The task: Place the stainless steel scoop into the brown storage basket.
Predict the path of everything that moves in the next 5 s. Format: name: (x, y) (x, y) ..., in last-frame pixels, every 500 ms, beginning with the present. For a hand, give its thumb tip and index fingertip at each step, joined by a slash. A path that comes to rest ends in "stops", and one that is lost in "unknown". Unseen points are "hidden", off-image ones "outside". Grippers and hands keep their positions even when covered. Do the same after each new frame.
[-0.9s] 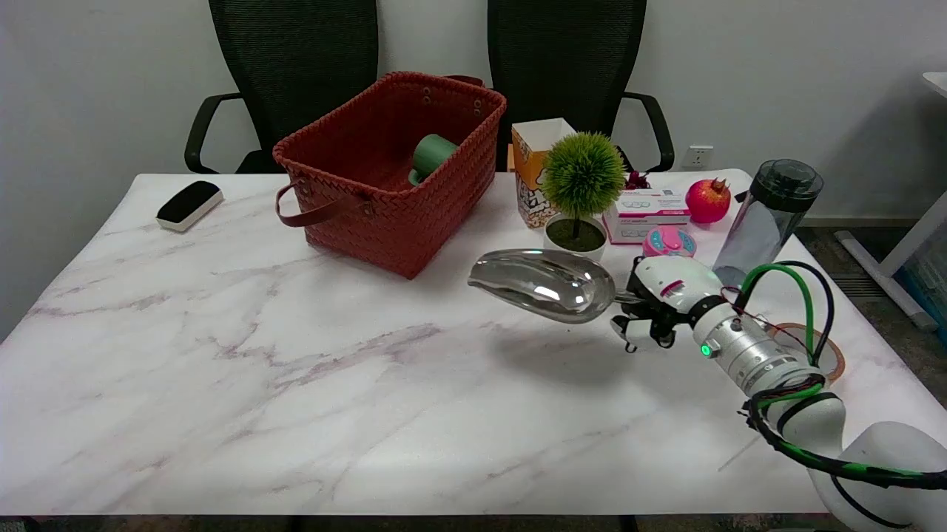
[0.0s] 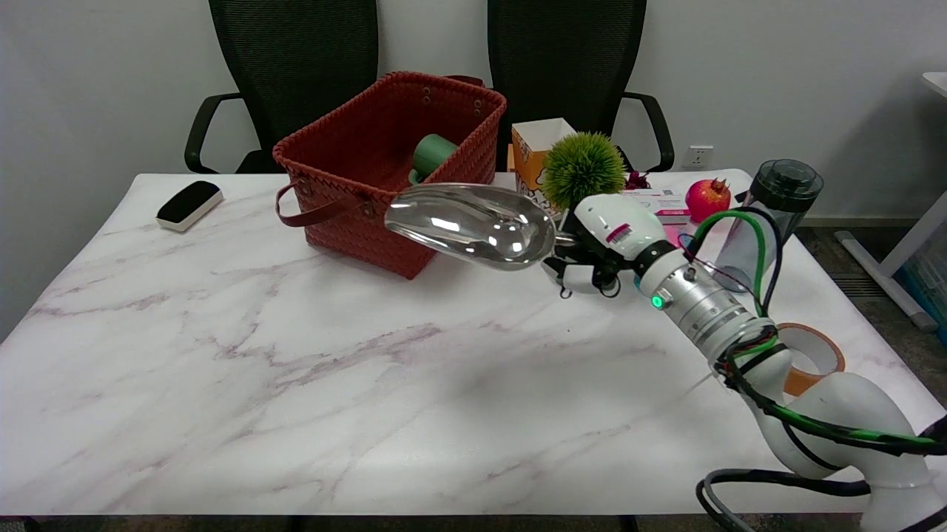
stainless steel scoop: (488, 228) (440, 191) (386, 146) (340, 90) (307, 56) (302, 55) (326, 68) (359, 89) (380, 123) (396, 165) (402, 182)
white five-fingered robot hand: (550, 260)/(568, 245) (508, 226)/(528, 211) (465, 177)/(482, 161) (428, 124)/(441, 106) (398, 85)/(409, 67) (391, 76)/(396, 56) (408, 83)/(407, 63) (435, 103)/(429, 81) (442, 128)/(426, 80) (439, 155)/(408, 65) (414, 164)/(385, 35)

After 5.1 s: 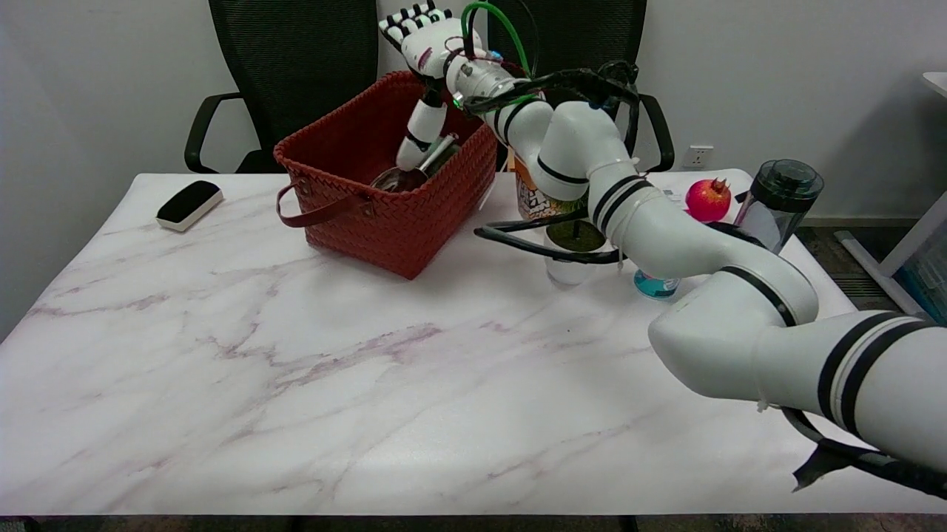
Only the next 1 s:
white five-fingered robot hand: (405, 164)/(380, 27) (374, 68)/(410, 0) (429, 44)/(481, 0)

